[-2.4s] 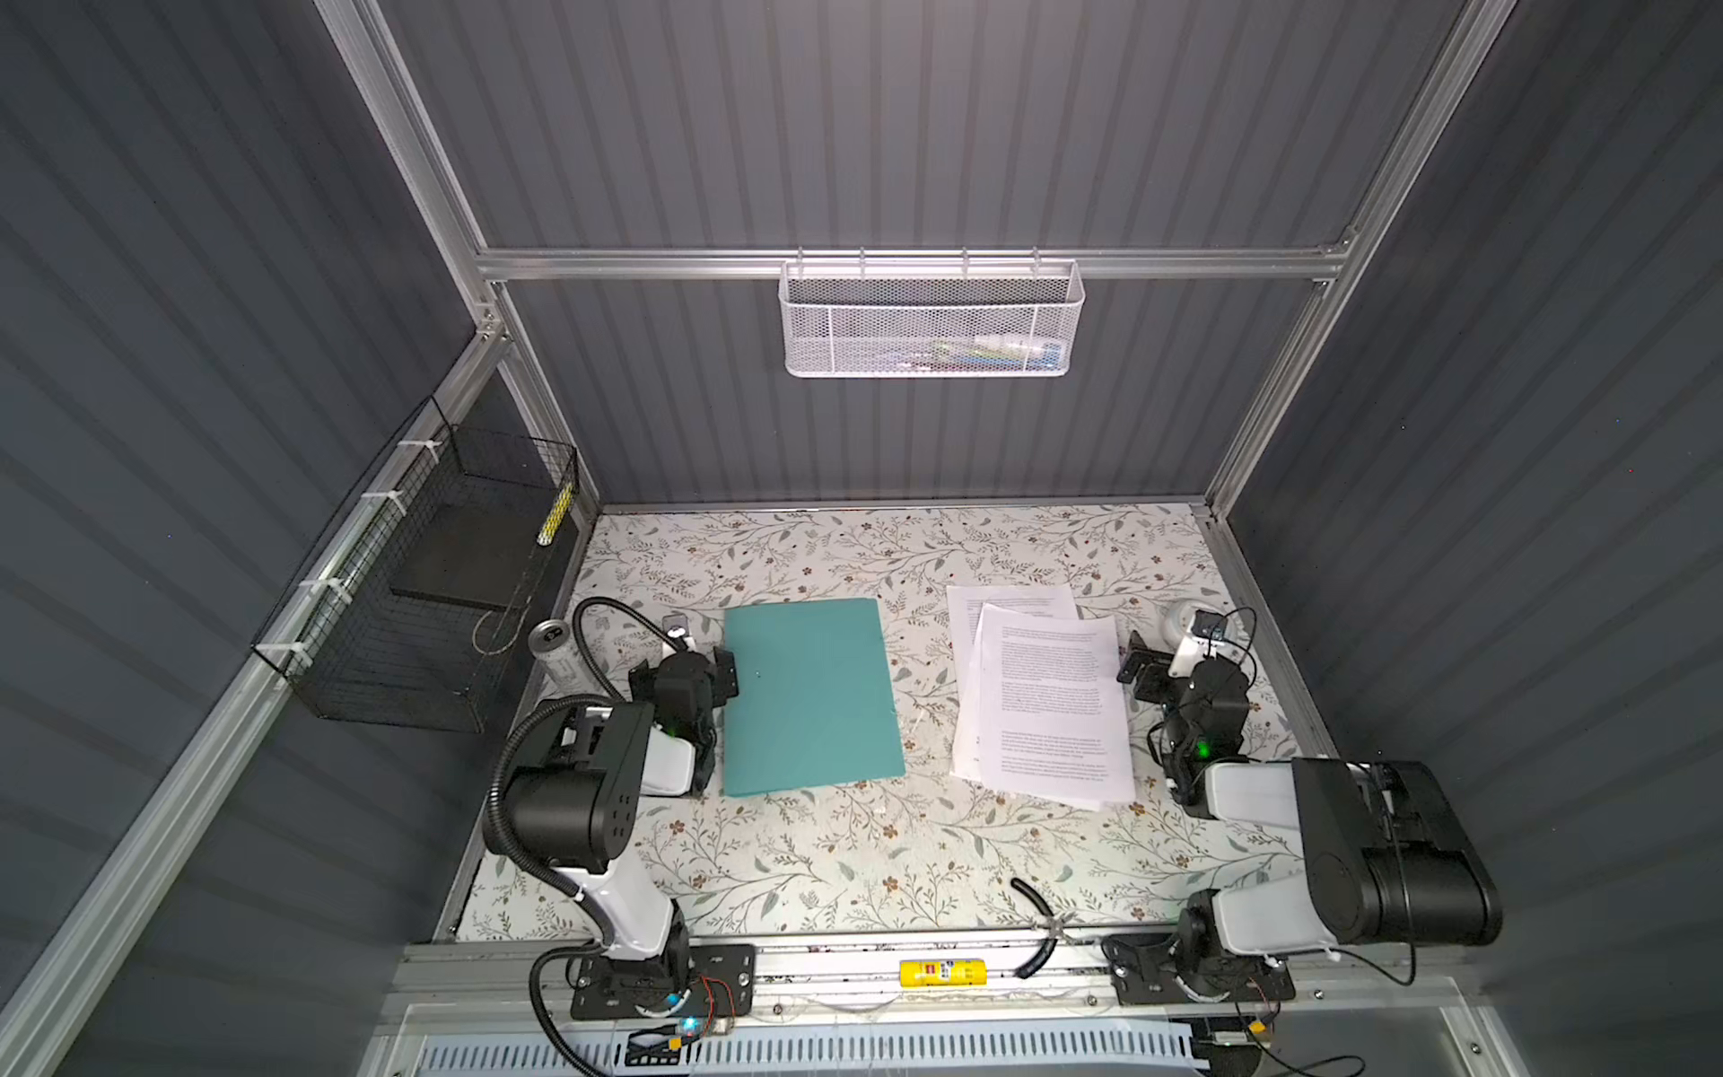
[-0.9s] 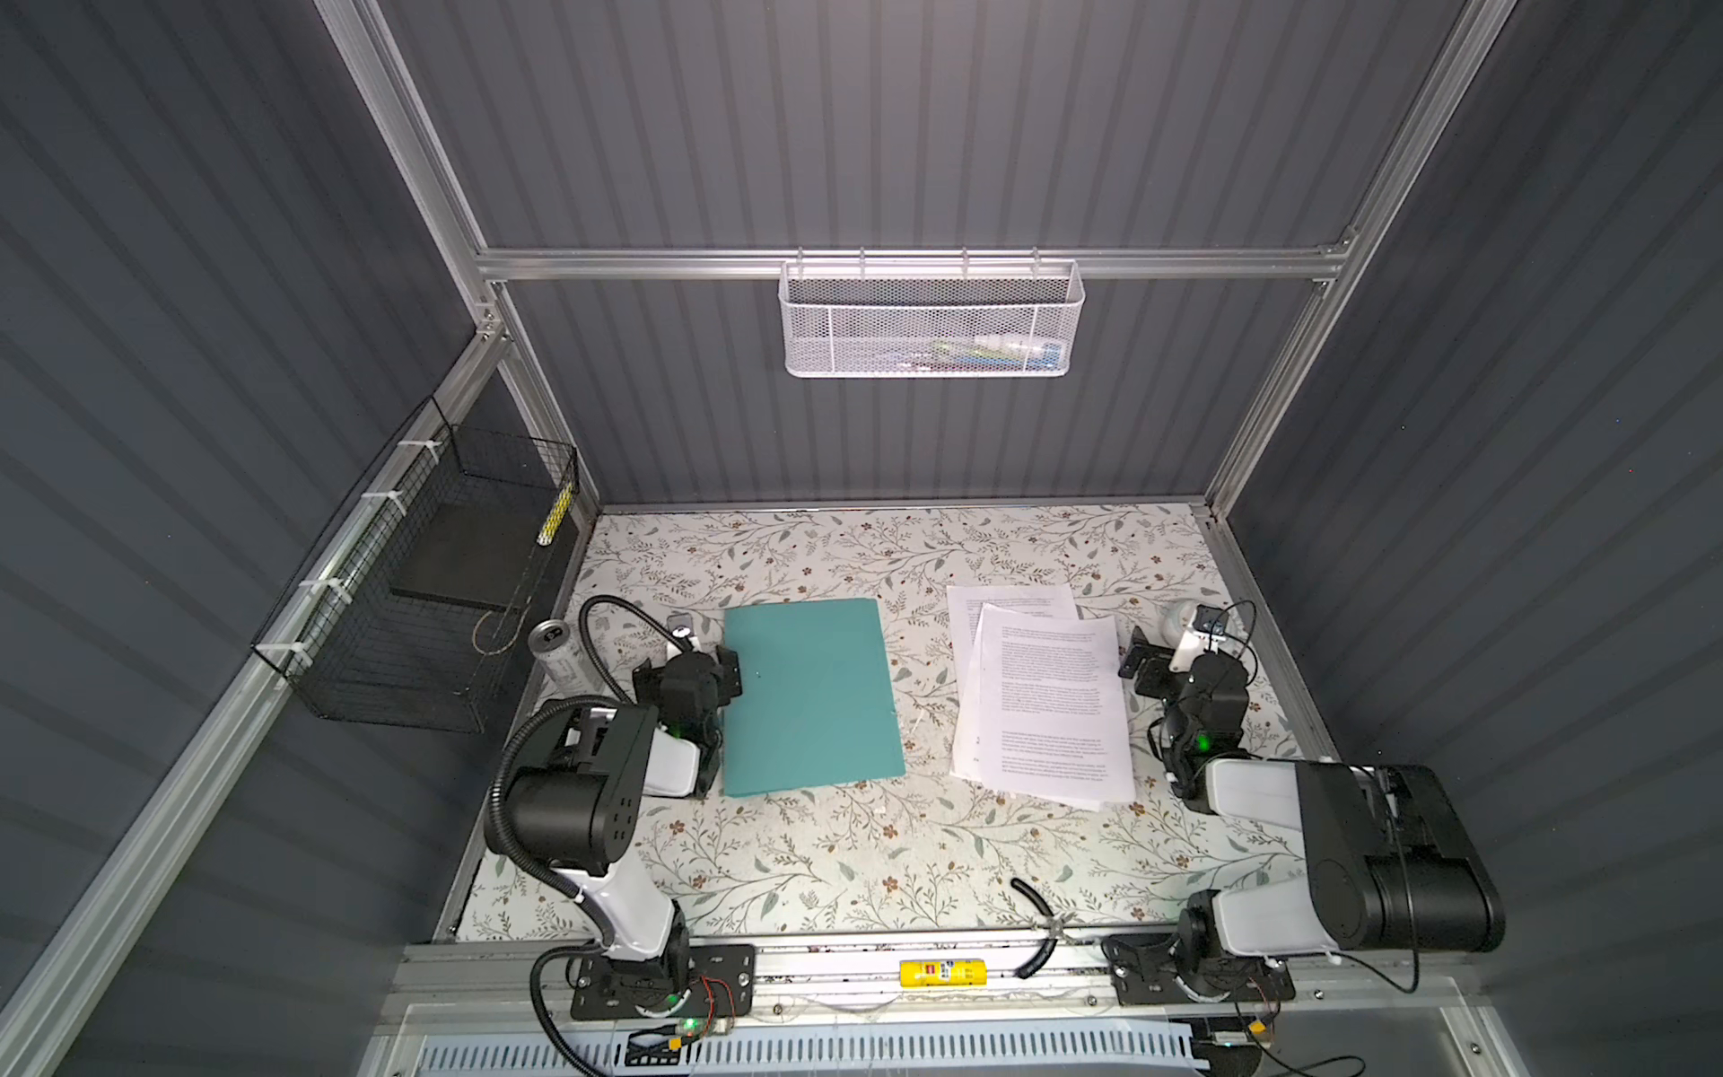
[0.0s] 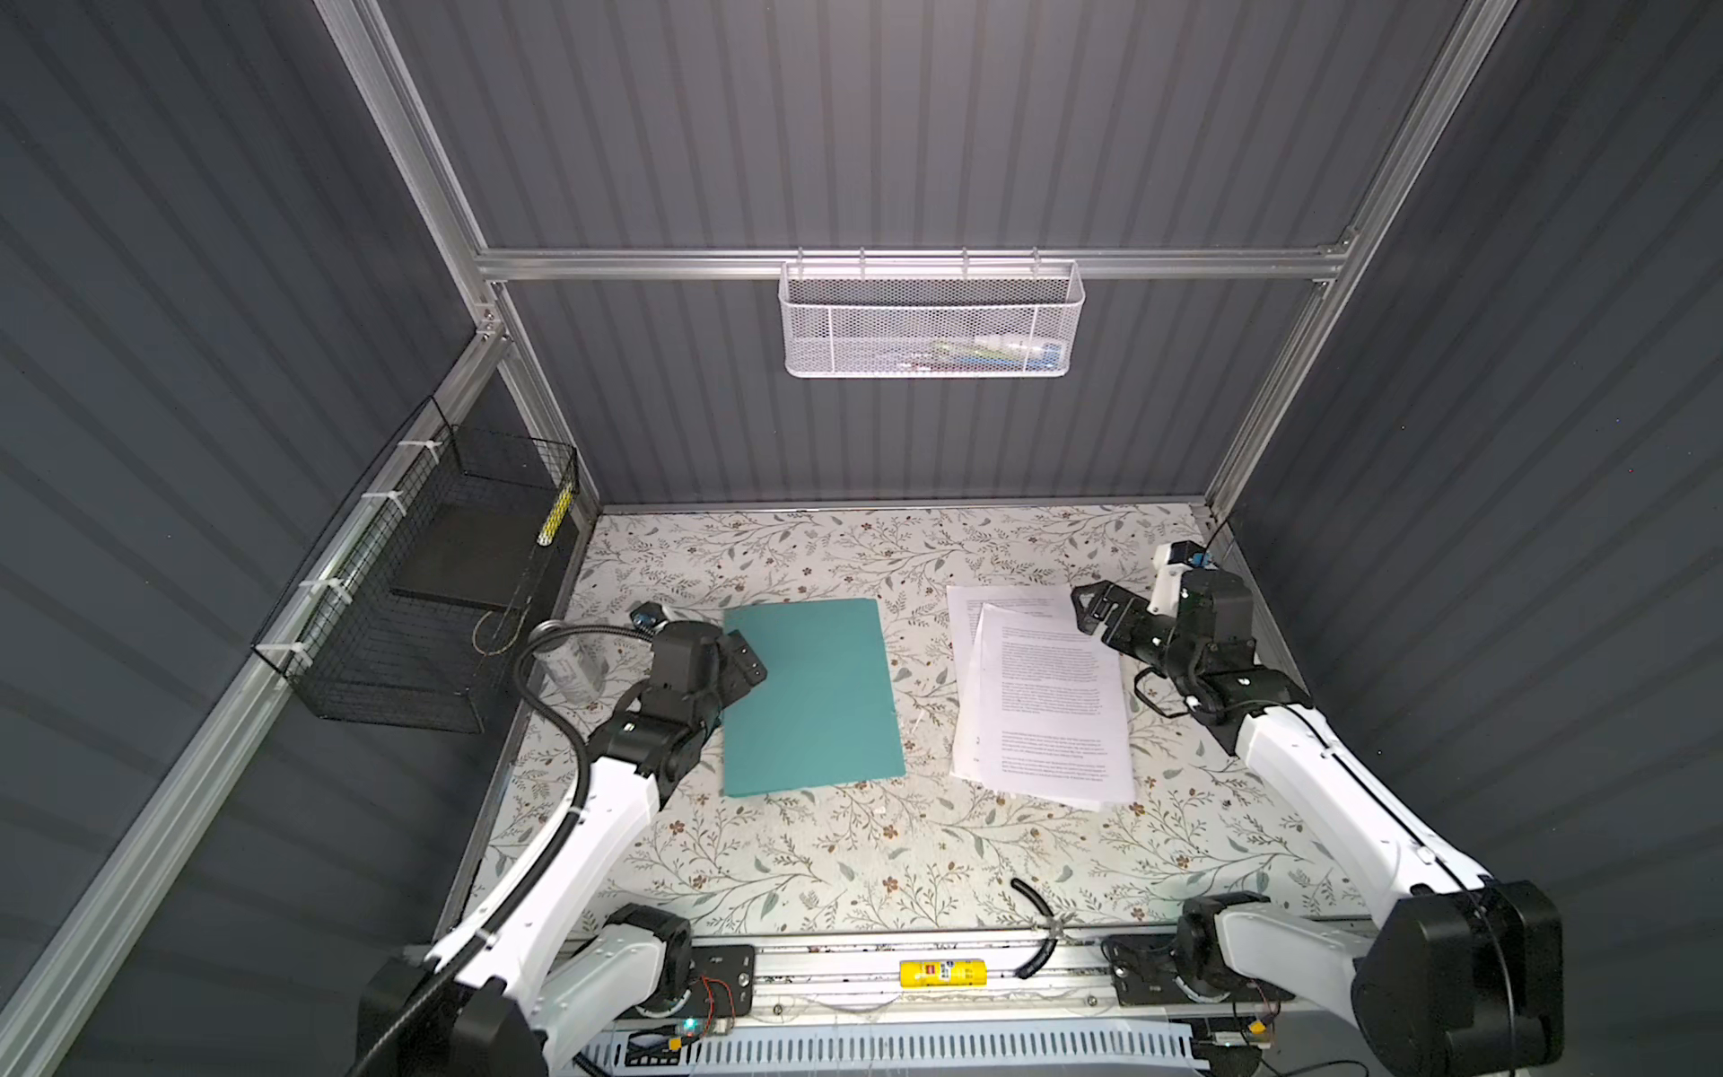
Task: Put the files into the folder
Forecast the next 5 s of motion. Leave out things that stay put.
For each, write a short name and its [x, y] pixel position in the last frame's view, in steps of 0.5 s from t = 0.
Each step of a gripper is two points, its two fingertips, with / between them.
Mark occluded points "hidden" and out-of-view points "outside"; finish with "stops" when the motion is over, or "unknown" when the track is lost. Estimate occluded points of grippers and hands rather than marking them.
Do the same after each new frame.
left gripper: [738, 630]/[767, 673] [729, 700]/[763, 734] [733, 720]/[768, 746] [742, 728]/[777, 748] [752, 731]/[786, 749] [759, 727]/[792, 740] [755, 744]/[786, 758] [754, 749]/[783, 759] [752, 749]/[779, 754] [753, 738]/[778, 741] [751, 738]/[767, 740]
right gripper: [1074, 590]/[1082, 630] [978, 630]/[1010, 664] [937, 641]/[976, 674] [914, 645]/[954, 676] [903, 646]/[941, 676] [902, 644]/[937, 673] [900, 644]/[935, 673] [899, 644]/[932, 673] [897, 646]/[925, 673] stops

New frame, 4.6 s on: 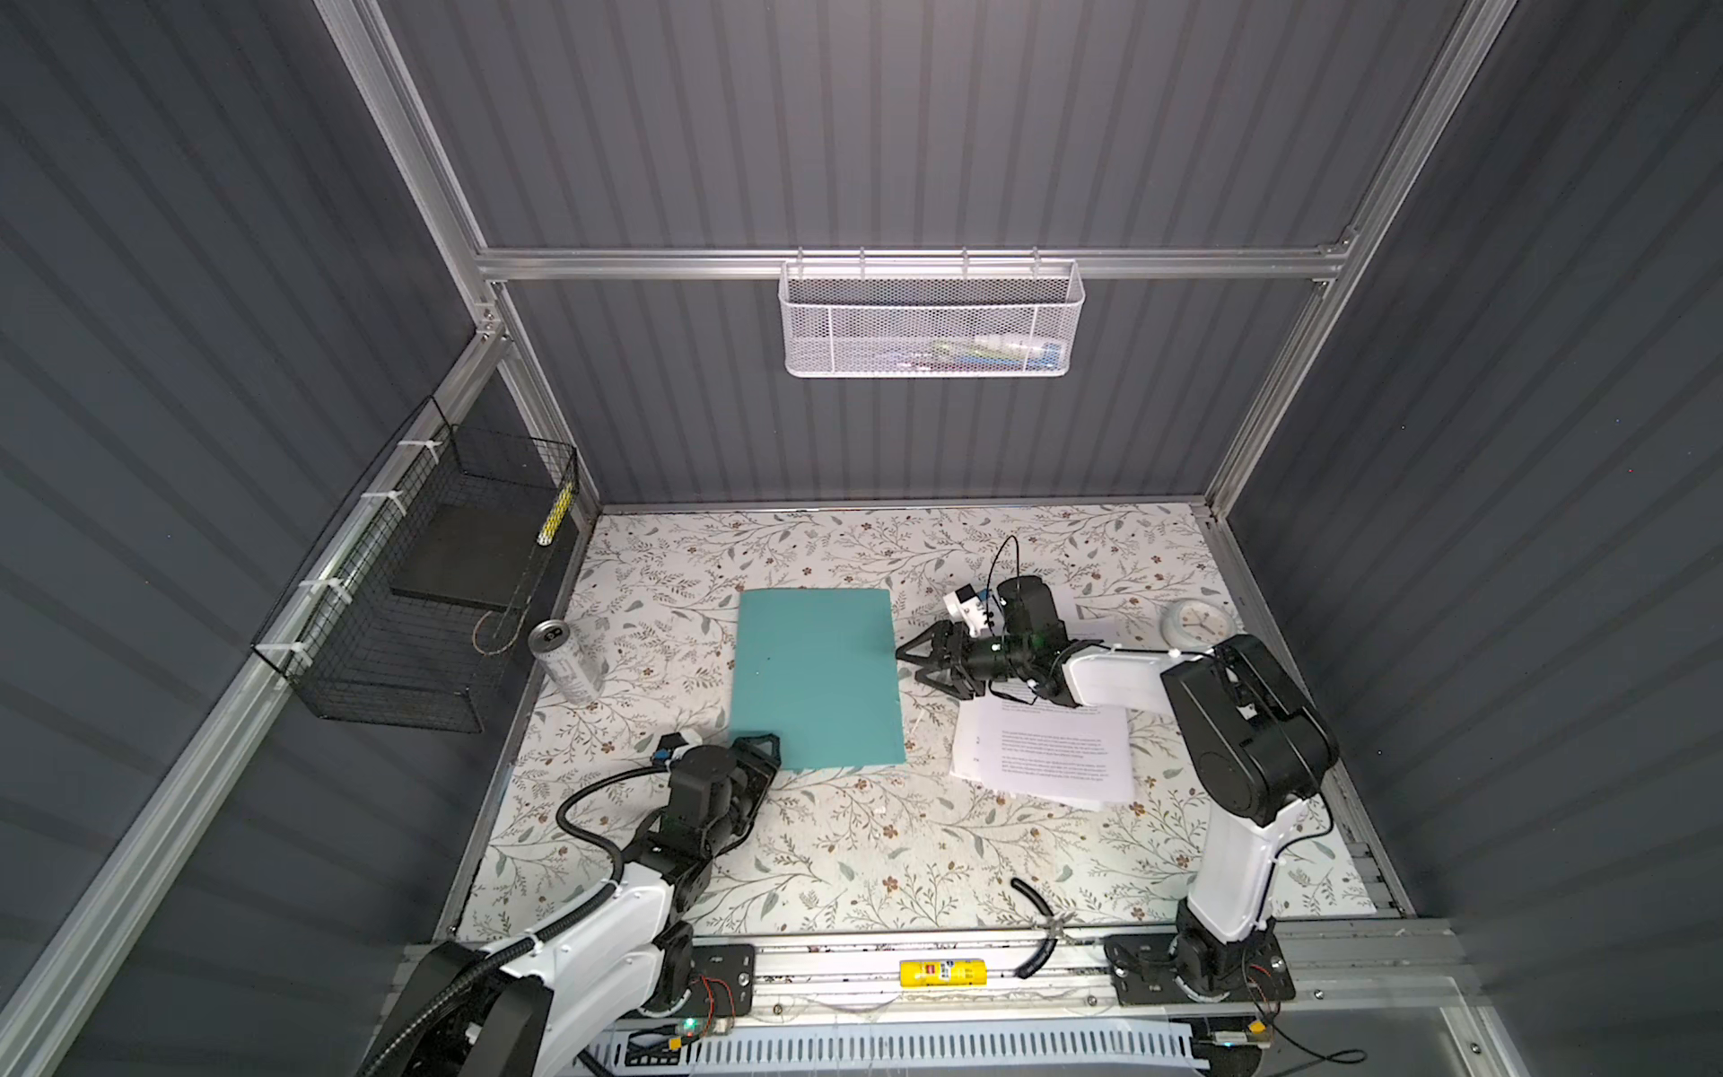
teal folder: [816, 676] [816, 675] [820, 667] [825, 652] [818, 654] [818, 655] [819, 658] [822, 661] [836, 658] stops
left gripper: [754, 735]/[778, 738] [751, 736]/[766, 739] [750, 726]/[764, 729] [755, 714]/[768, 716] [748, 714]/[762, 716] [748, 714]/[762, 716] [750, 706]/[765, 713] [759, 671]/[778, 694] [806, 674]/[820, 718] [871, 731]/[864, 782] [905, 722]/[917, 766]
right gripper: [894, 652]/[918, 676] [896, 657]/[914, 678] [894, 657]/[910, 676] [894, 658]/[911, 676] [895, 660]/[914, 679] [888, 665]/[908, 684] [877, 674]/[899, 694] [876, 668]/[888, 679] [868, 650]/[876, 659] [859, 621]/[867, 629] [854, 632]/[862, 640]

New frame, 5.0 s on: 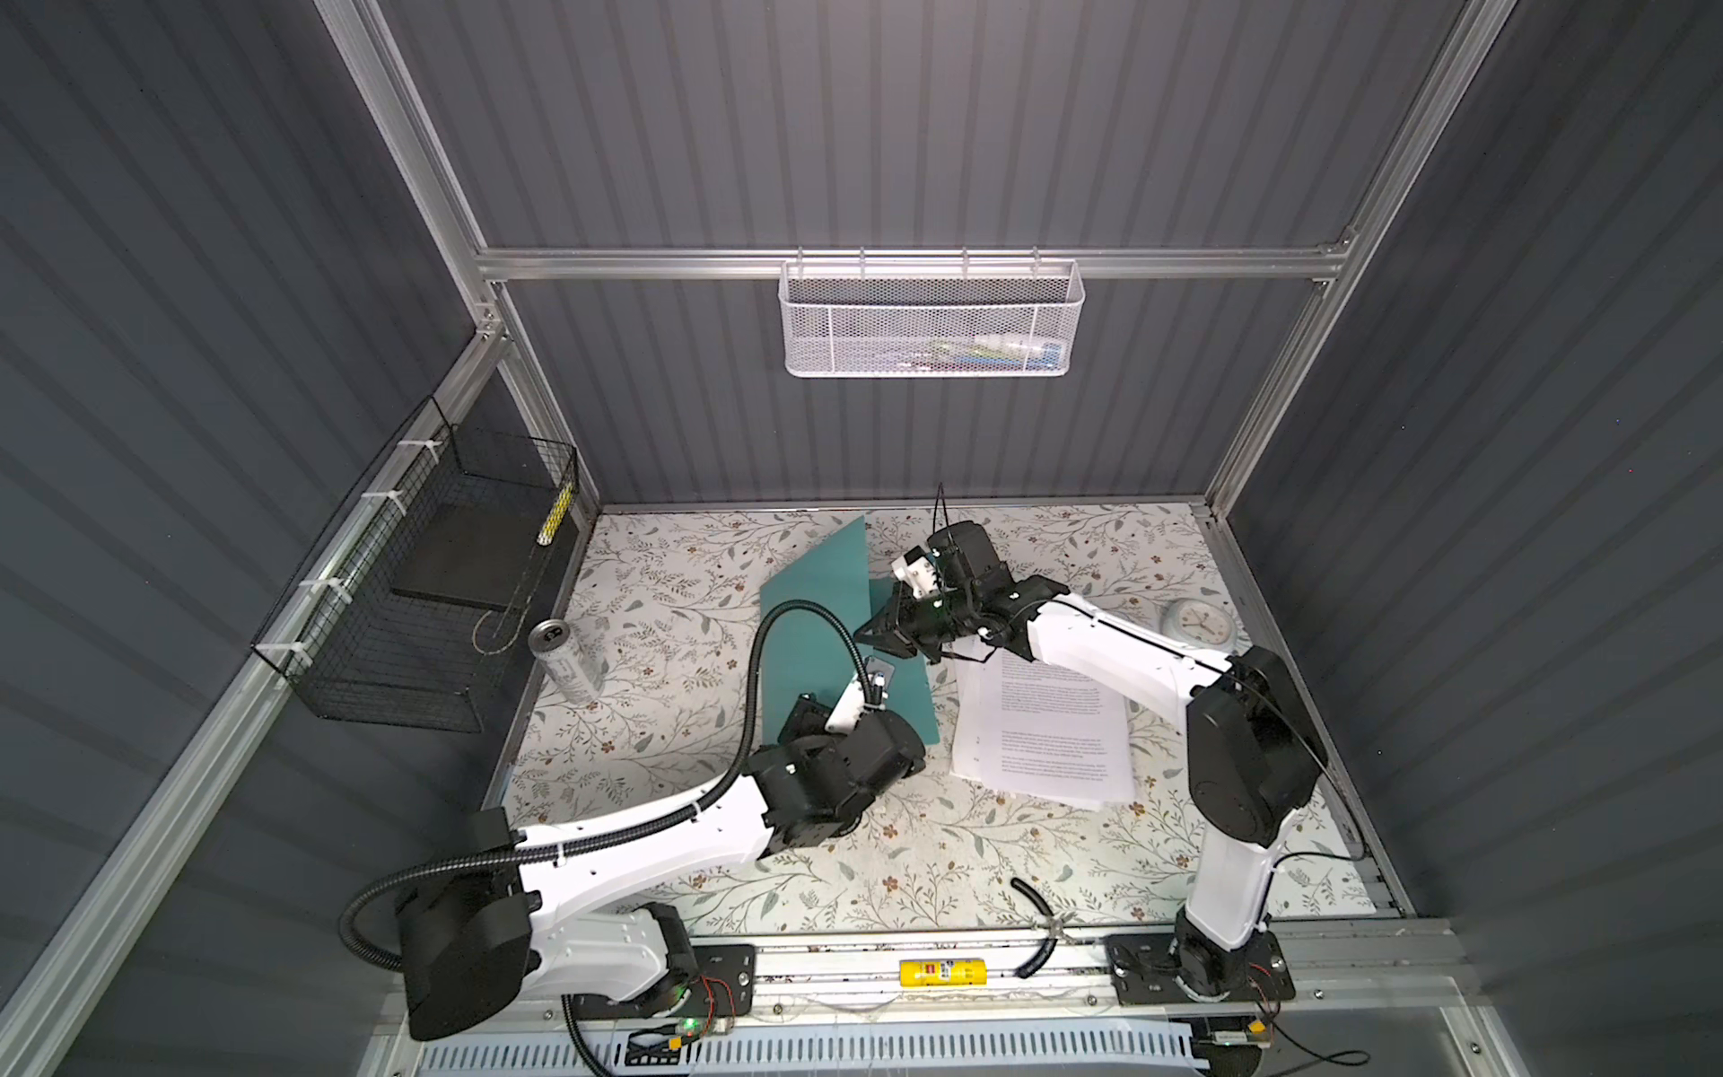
teal folder: [843, 649] [859, 662] [868, 669] [855, 674] [839, 679] [820, 680] [808, 685] stops
left gripper: [907, 722]/[921, 765] [918, 719]/[934, 759] [904, 712]/[922, 755] [850, 715]/[869, 760] [790, 720]/[811, 769] [731, 742]/[784, 798] [733, 732]/[792, 787] [805, 686]/[840, 732] [833, 648]/[852, 693] [842, 638]/[851, 686] [847, 641]/[854, 688]
right gripper: [853, 633]/[861, 641] [870, 641]/[878, 649] [867, 629]/[878, 639] [876, 649]/[887, 660] [886, 675]/[897, 685] [895, 696]/[907, 707] [895, 695]/[911, 706] [886, 666]/[908, 679] [920, 648]/[945, 664] [1003, 627]/[1029, 648] [1083, 618]/[1107, 643]

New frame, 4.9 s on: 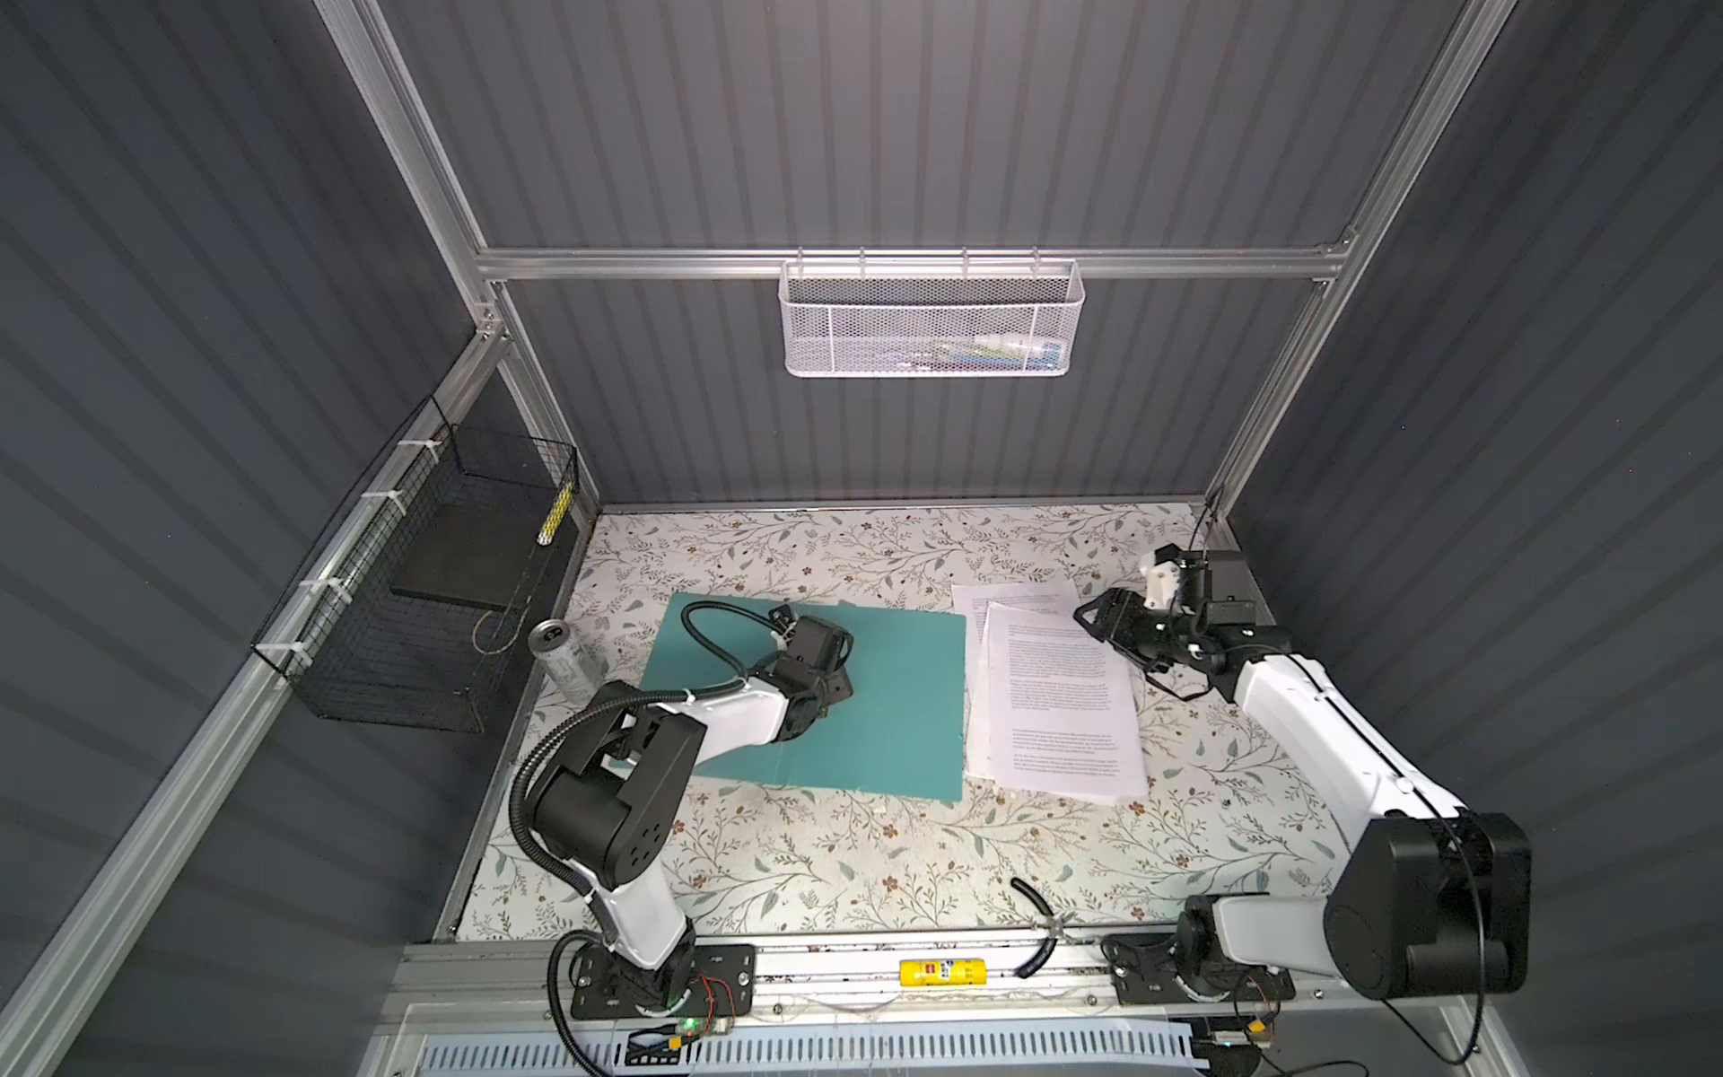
printed paper sheet: [1063, 703] [1070, 698] [1077, 697] [1080, 697] [1075, 695] [1059, 695] [1044, 692] [1028, 681] [999, 609] [874, 609] [827, 611]
left gripper: [845, 641]/[851, 689] [852, 641]/[861, 685] [857, 646]/[870, 684] [859, 649]/[872, 684] [859, 649]/[872, 684] [861, 649]/[874, 684] [864, 649]/[878, 681] [864, 649]/[878, 681] [821, 606]/[843, 646] [775, 618]/[800, 660] [778, 625]/[797, 668]
right gripper: [1074, 614]/[1098, 638] [1106, 629]/[1130, 655] [1126, 653]/[1150, 676] [1122, 675]/[1145, 694] [1111, 674]/[1133, 693] [1101, 682]/[1120, 696] [1090, 692]/[1101, 700] [1082, 687]/[1090, 695] [1023, 582]/[1028, 590] [910, 586]/[915, 594] [853, 590]/[859, 598]

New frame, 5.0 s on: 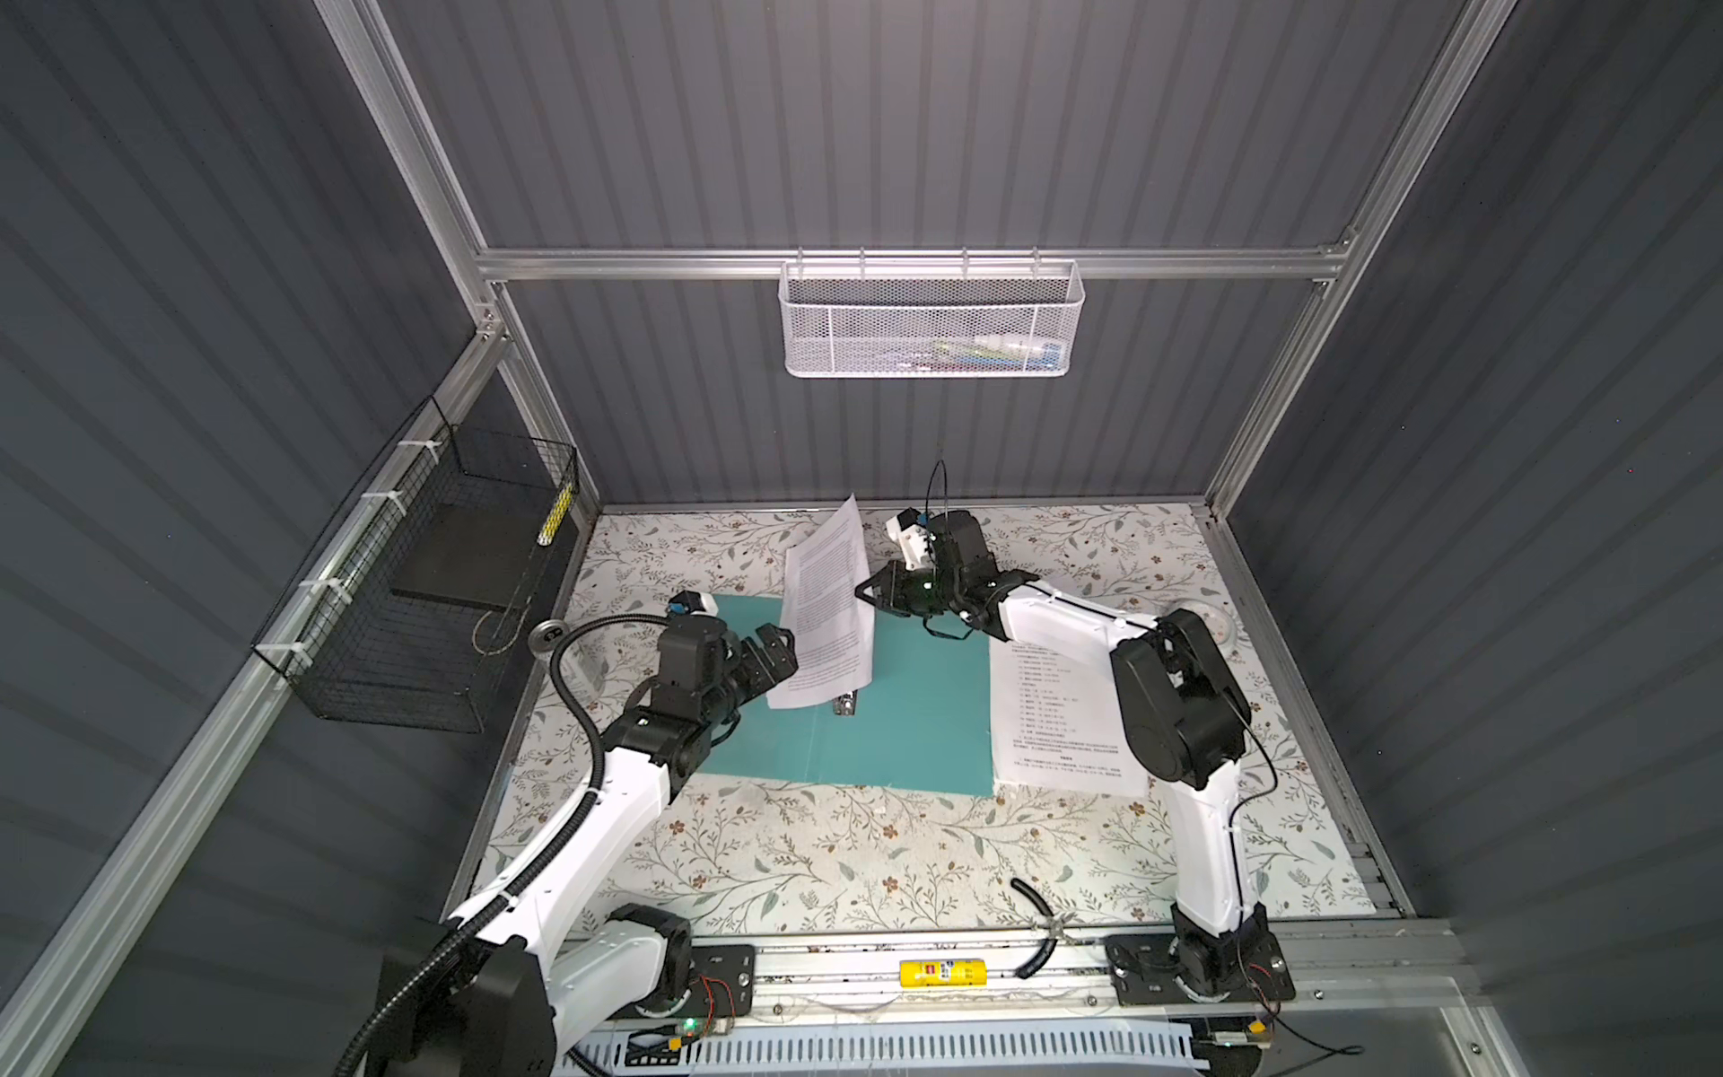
printed paper sheet: [827, 611] [800, 625] [786, 640] [777, 652] [768, 655] [759, 656] [751, 659] [742, 667] [738, 672] stops
left gripper: [778, 625]/[797, 668] [778, 625]/[799, 668] [776, 629]/[797, 672] [771, 634]/[793, 675] [767, 639]/[790, 680] [764, 644]/[787, 686] [761, 648]/[785, 691] [759, 655]/[783, 695] stops
right gripper: [853, 590]/[859, 598] [831, 608]/[836, 616] [822, 628]/[828, 637] [815, 641]/[820, 649] [808, 644]/[813, 652] [801, 646]/[806, 654] [791, 648]/[796, 656] [781, 657]/[786, 665] [781, 665]/[786, 673] stops

